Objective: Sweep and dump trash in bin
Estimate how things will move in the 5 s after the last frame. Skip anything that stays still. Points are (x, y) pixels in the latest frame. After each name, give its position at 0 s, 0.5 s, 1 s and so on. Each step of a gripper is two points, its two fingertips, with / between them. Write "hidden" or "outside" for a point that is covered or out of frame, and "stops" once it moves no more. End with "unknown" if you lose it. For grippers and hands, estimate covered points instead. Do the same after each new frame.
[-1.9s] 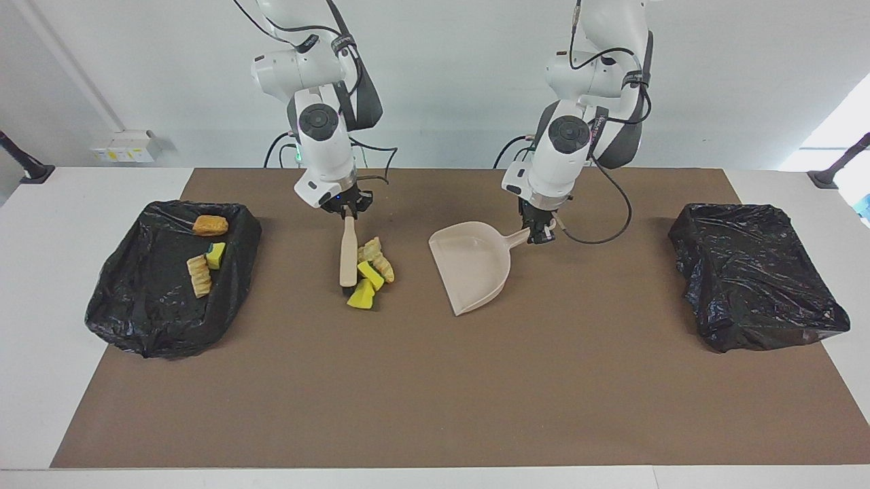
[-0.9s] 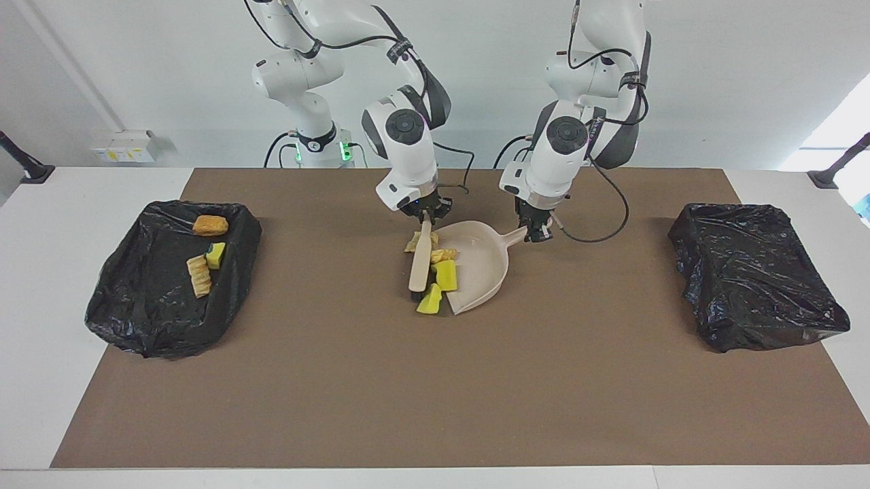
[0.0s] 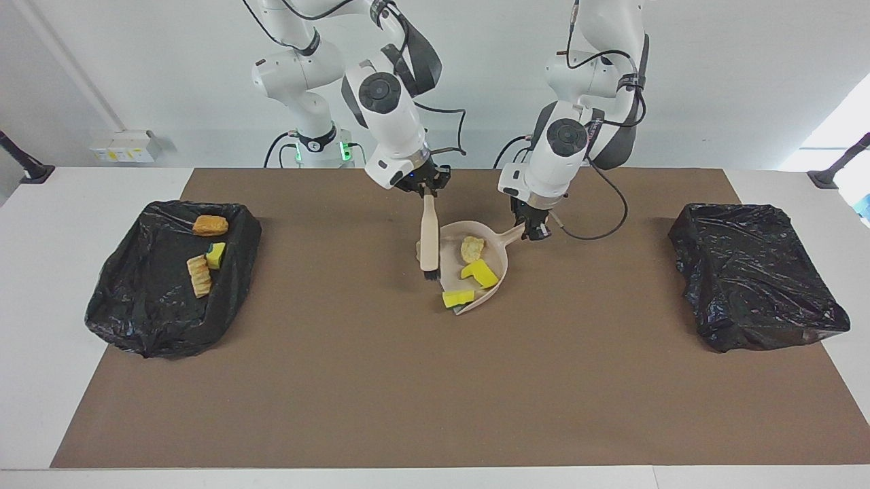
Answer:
beige hand brush: (430, 235) (389, 242) (417, 244) (444, 239) (414, 234) (407, 232) (413, 230) (439, 213) (458, 207) stops
beige dustpan: (469, 262) (469, 262) (469, 262) (469, 262) (473, 267) (499, 283) (591, 278) (700, 262) (769, 256) (806, 252) (826, 253)
pale bread chunk: (428, 246) (428, 246) (431, 243) (459, 240) (458, 248) (475, 270) (555, 269) (656, 250) (724, 240) (764, 235) (777, 238)
orange striped bread piece: (472, 249) (472, 249) (472, 249) (476, 251) (477, 257) (501, 271) (585, 267) (688, 248) (757, 240) (801, 235) (812, 238)
yellow sponge piece: (478, 273) (478, 273) (478, 273) (481, 274) (487, 280) (519, 292) (614, 285) (724, 266) (794, 259) (836, 255) (848, 256)
yellow sponge piece: (458, 299) (458, 302) (458, 302) (458, 302) (465, 311) (504, 327) (610, 319) (719, 294) (778, 279) (811, 273) (818, 274)
robot's left gripper: (518, 229)/(525, 238) (517, 228)/(524, 237) (517, 228)/(524, 237) (517, 228)/(524, 237) (515, 228)/(523, 237) (532, 233)/(543, 240) (605, 221)/(618, 226) (713, 195)/(728, 201) (799, 193)/(814, 200) (858, 189)/outside outside
robot's right gripper: (425, 196)/(435, 195) (374, 206)/(384, 204) (394, 215)/(403, 212) (423, 210)/(432, 206) (395, 199)/(404, 196) (387, 199)/(397, 195) (388, 197)/(398, 194) (428, 181)/(437, 180) (450, 176)/(458, 175) (446, 173)/(468, 173) (420, 173)/(456, 172)

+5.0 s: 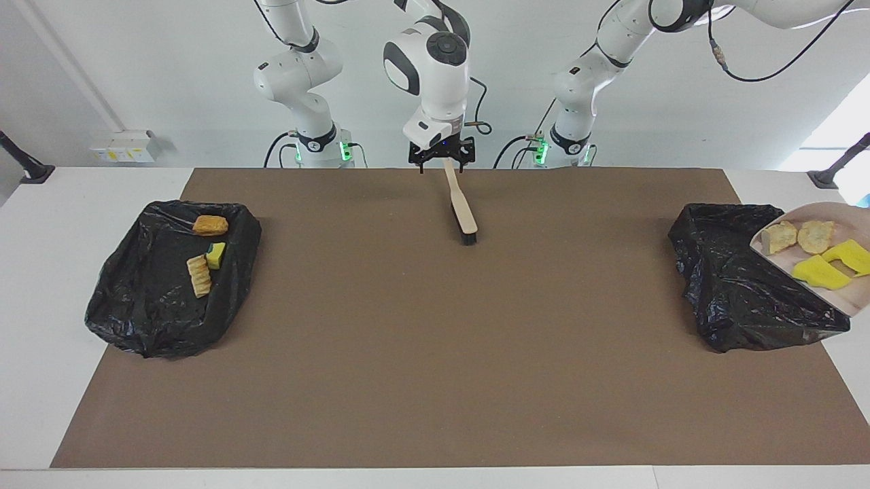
beige dustpan: (825, 253) (835, 253) (846, 250) (848, 250) (846, 246) (831, 242) (780, 254) (683, 274) (579, 295) (492, 315) (456, 322)
pale bread chunk: (780, 238) (738, 245) (735, 247) (735, 247) (735, 247) (735, 247) hidden (735, 247) stops
orange striped bread piece: (816, 236) (764, 259) (757, 262) (757, 262) (757, 262) (757, 262) hidden (757, 262) stops
yellow sponge piece: (850, 255) (824, 264) (815, 261) (802, 266) (798, 268) (792, 266) hidden (792, 258) stops
yellow sponge piece: (820, 273) (790, 280) (790, 283) (788, 283) (787, 282) (787, 281) hidden (787, 281) stops
robot's left gripper: outside outside outside outside outside outside (853, 173)/outside (706, 201)/(724, 206) (582, 222)/(597, 225) (487, 249)/(501, 251) (449, 262)/(461, 264)
robot's right gripper: (423, 172)/(459, 171) (357, 189)/(399, 182) (245, 207)/(294, 199) (208, 203)/(259, 200) (201, 177)/(252, 178) stops

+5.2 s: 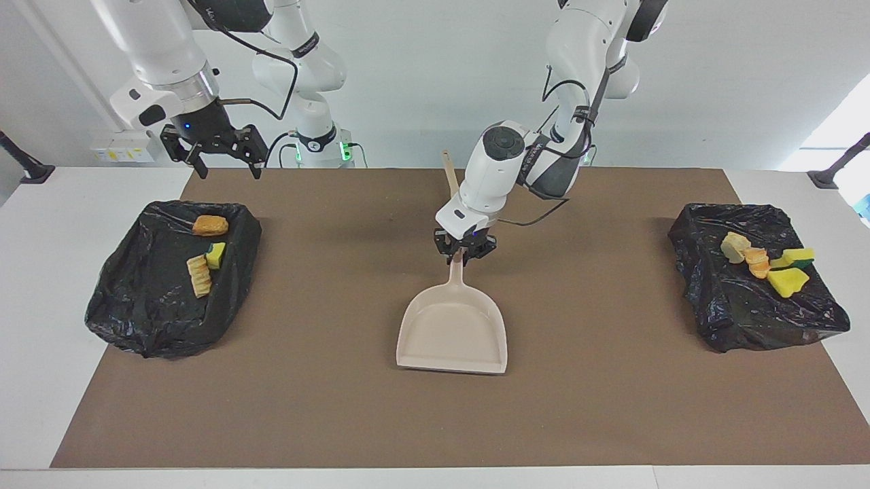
robot's left gripper: (450, 263)/(462, 264) (447, 268)/(459, 270) (448, 266)/(481, 270) (508, 256)/(548, 259) (579, 222)/(621, 227) (629, 190)/(674, 193) (674, 161)/(723, 158) (672, 170)/(721, 168) stops

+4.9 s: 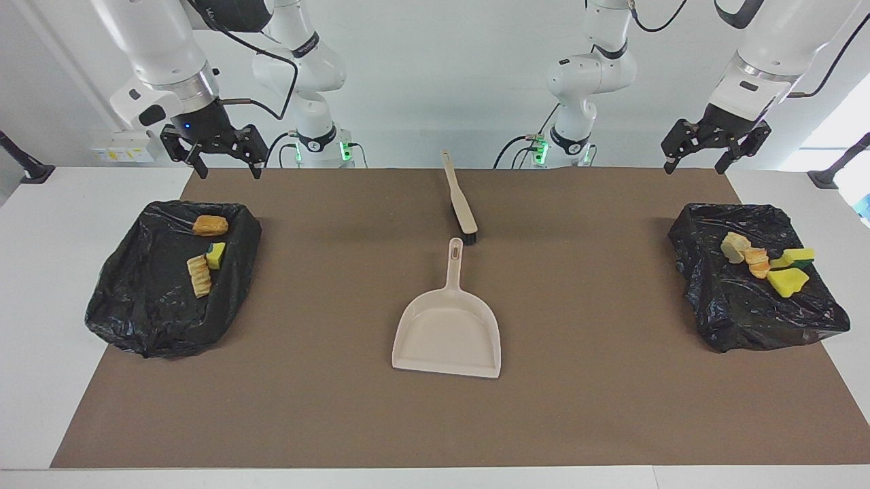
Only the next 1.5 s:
robot's left gripper: (671, 170)/(719, 169) (681, 171)/(728, 169) (692, 171)/(738, 168) (697, 171)/(743, 168)

